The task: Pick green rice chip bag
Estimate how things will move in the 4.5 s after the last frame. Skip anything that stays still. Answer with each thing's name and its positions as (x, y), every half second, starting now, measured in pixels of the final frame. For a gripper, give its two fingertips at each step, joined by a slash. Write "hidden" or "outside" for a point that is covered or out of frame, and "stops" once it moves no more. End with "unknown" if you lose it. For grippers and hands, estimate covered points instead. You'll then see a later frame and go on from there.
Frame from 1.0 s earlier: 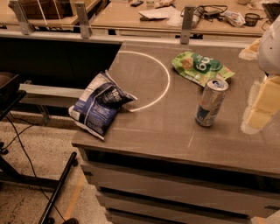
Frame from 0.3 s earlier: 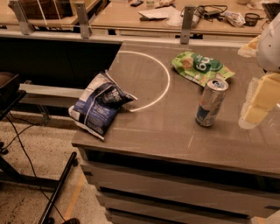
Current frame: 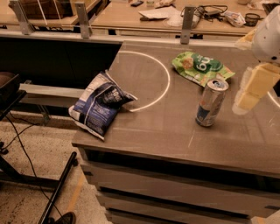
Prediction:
green rice chip bag: (202, 69) (202, 69) (202, 69) (202, 69) (202, 69) (202, 69) (202, 68) (204, 66) (207, 62) (206, 57)
robot gripper with yellow fingers: (238, 112)/(237, 45) (232, 87)/(237, 28) (227, 67)/(240, 13) (212, 62)/(231, 14) (197, 65)/(224, 21) (192, 73)/(217, 41) (191, 80)/(211, 55) (196, 73)/(205, 63) (203, 64)/(208, 58) (203, 59)/(208, 53)

